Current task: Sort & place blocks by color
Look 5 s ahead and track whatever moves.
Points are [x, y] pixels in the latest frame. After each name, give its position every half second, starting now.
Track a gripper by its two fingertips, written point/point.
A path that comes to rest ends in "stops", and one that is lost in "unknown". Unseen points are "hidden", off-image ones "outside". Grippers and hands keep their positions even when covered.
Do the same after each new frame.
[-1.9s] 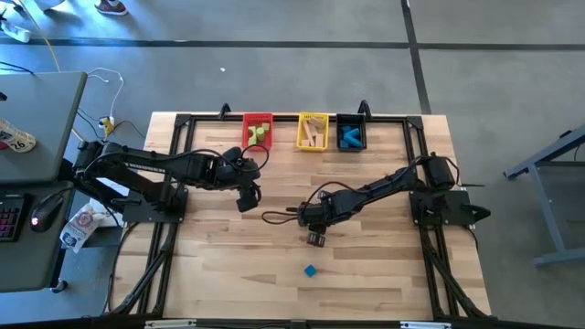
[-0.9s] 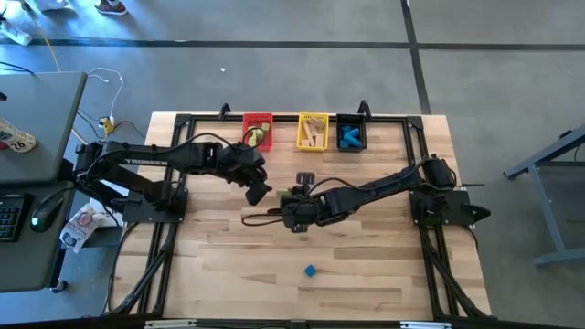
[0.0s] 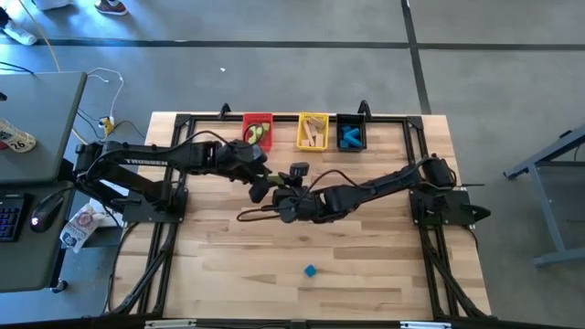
green block: [275, 179] [274, 176] [272, 168] [257, 137] hidden hidden hidden hidden hidden [253, 132] [253, 132]
robot's left gripper: [272, 174]/[276, 184] [275, 175]/[276, 181] [271, 169]/[272, 170] [252, 141]/[253, 143] [249, 128]/[250, 129] [251, 125]/[253, 126] [250, 123]/[255, 127] [247, 126]/[253, 132] [255, 145]/[260, 152] [258, 152]/[262, 159] [259, 154]/[263, 162]
robot's right gripper: [278, 181]/[279, 175] [279, 179]/[280, 173] [278, 181]/[281, 171] [280, 195]/[283, 184] [279, 216]/[281, 205] [287, 222]/[290, 210] [300, 246]/[301, 234] [312, 258]/[307, 247] [313, 271]/[307, 261] [314, 278]/[307, 268] [311, 274]/[307, 268]

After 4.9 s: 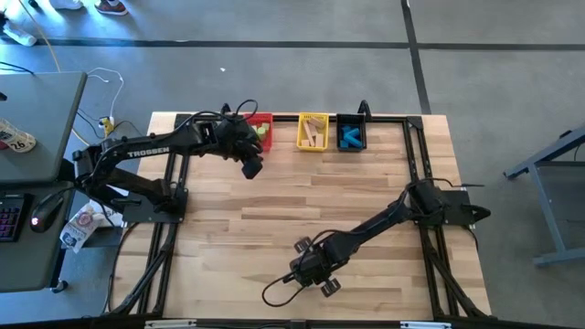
robot's left gripper: [258, 152]/[262, 159] [263, 163]/[265, 171] [271, 177]/[272, 185] [265, 185]/[265, 194] [250, 195]/[249, 203] [242, 197]/[239, 206] [237, 202]/[234, 212] [236, 200]/[233, 210] [235, 195]/[233, 206] stops
robot's right gripper: [311, 275]/[307, 269] [314, 257]/[311, 251] [323, 208]/[322, 202] [333, 163]/[334, 157] [343, 135]/[347, 130] [344, 129]/[348, 126] [348, 126]/[356, 122] [340, 137]/[349, 130] [319, 150]/[324, 139] [314, 164]/[317, 152] [326, 177]/[329, 166]

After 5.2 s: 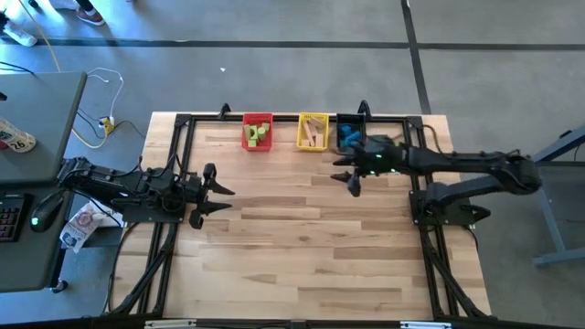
robot's right gripper: [330, 176]/[332, 165] [349, 180]/[349, 168] [362, 183]/[362, 171] stops

